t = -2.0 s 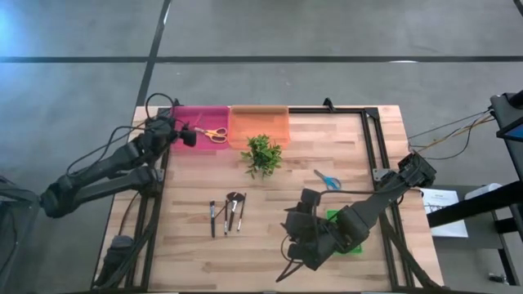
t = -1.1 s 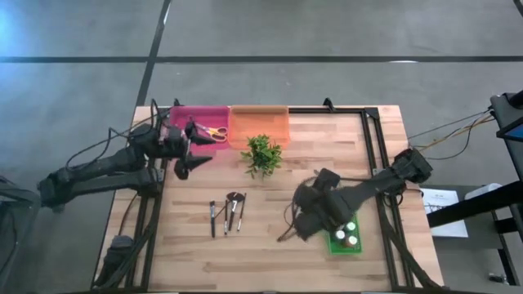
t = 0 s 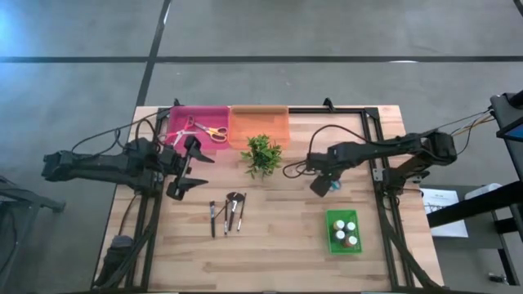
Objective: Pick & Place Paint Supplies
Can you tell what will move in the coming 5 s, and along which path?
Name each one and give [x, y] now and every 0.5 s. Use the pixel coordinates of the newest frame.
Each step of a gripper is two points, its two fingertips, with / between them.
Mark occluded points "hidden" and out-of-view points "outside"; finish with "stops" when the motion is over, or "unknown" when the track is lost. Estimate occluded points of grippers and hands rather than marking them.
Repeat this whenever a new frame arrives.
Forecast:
robot's right gripper: [322, 184]/[328, 177] [324, 180]/[329, 173] [324, 184]/[329, 177] [325, 182]/[326, 180] [322, 180]/[322, 180] [319, 186]/[319, 186] [319, 184]/[319, 184] [314, 180]/[316, 177] [316, 179]/[320, 172] [320, 179]/[324, 173] [322, 177]/[322, 176]

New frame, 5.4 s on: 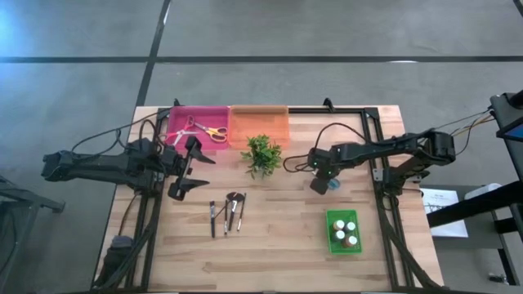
blue-handled scissors: [329, 181] hidden [294, 189] [288, 192] [283, 192] [275, 187] [269, 186] [258, 180] hidden hidden hidden
robot's left gripper: [216, 163]/[210, 183] [226, 168]/[220, 187] [248, 175]/[242, 193] [269, 179]/[263, 196] [274, 178]/[268, 196] [275, 179]/[270, 197] [273, 187]/[272, 188] [258, 174]/[258, 176] [208, 137]/[209, 138] [201, 124]/[202, 124] [189, 122]/[194, 125]
robot's right gripper: [319, 178]/[320, 178] [299, 187]/[299, 186] [288, 188]/[288, 187] [282, 193]/[282, 192] [277, 191]/[277, 190] [271, 184]/[271, 183] [267, 184]/[267, 182] [269, 179]/[269, 177] [277, 186]/[277, 185] stops

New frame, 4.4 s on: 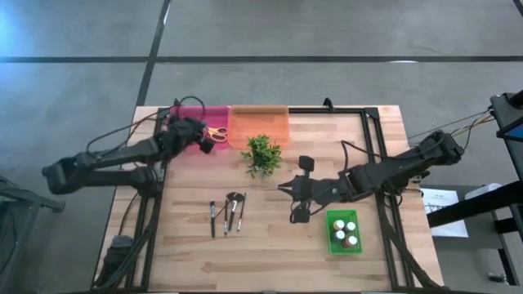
pink-handled scissors: hidden hidden hidden hidden hidden hidden hidden [187, 131] [190, 130] [198, 132] [197, 133]
robot's left gripper: [203, 124]/[205, 125] [193, 122]/[196, 124] [181, 125]/[187, 127] [169, 129]/[175, 130] [166, 133]/[172, 134] [173, 131]/[179, 133] [164, 130]/[171, 131] [156, 130]/[163, 131] [159, 133]/[165, 134] [170, 132]/[176, 133] [185, 129]/[190, 130]

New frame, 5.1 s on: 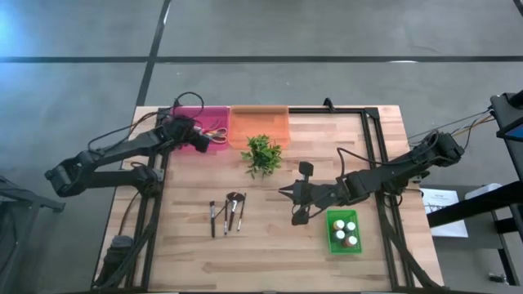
thin black paintbrush: [225, 207] [225, 207] [225, 207] [225, 207] [225, 207] [225, 207] [225, 207] hidden hidden hidden [239, 116]
robot's left gripper: [194, 131]/[199, 133] [226, 171]/[224, 178] [220, 204]/[216, 211] [222, 194]/[221, 201] [226, 189]/[226, 196] [224, 200]/[224, 206] [228, 201]/[228, 208] [228, 199]/[228, 200] [228, 190]/[228, 191] [238, 142]/[239, 142] [243, 117]/[244, 118]
robot's right gripper: [279, 192]/[279, 190] [280, 192]/[280, 191] [280, 207]/[280, 206] [286, 219]/[286, 218] [285, 213]/[285, 212] stops

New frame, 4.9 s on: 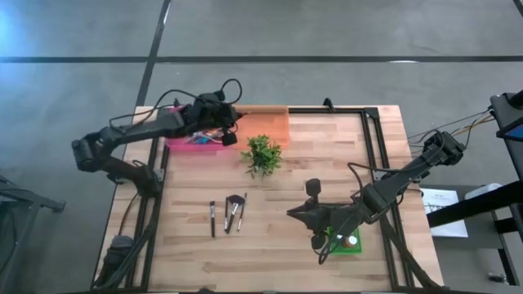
thin black paintbrush: [237, 115] [247, 121] [249, 123] [254, 120] [255, 118] stops
wide flat paintbrush: [212, 219] [212, 219] [212, 219] [212, 219] [212, 219] [212, 219] [212, 219] [213, 219] [216, 218] [220, 215] [229, 210]
robot's left gripper: [241, 116]/[242, 117] [254, 119]/[254, 120] [260, 119]/[261, 121] [254, 117]/[255, 120] [221, 156]/[220, 160] [206, 187]/[205, 190] [208, 194]/[207, 197] [212, 202]/[211, 205] [214, 202]/[212, 205] [215, 203]/[215, 204] [223, 204]/[223, 204]

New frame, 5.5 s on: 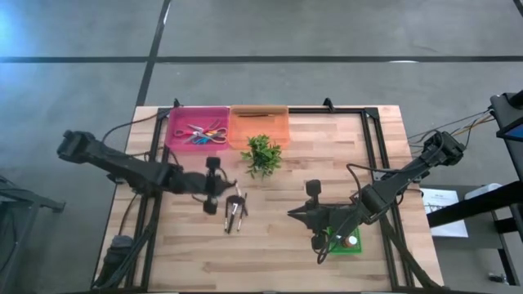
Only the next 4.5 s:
wide flat paintbrush: [241, 198] [244, 124] [253, 125] [258, 128] [265, 138] stops
robot's left gripper: [234, 185]/[234, 185] [239, 124]/[239, 124] [248, 127]/[248, 127] [246, 126]/[247, 128] [243, 140]/[244, 144] [225, 198]/[223, 203] [228, 214]/[225, 219] [226, 221]/[222, 225] [230, 222]/[226, 226] [231, 222]/[227, 226]

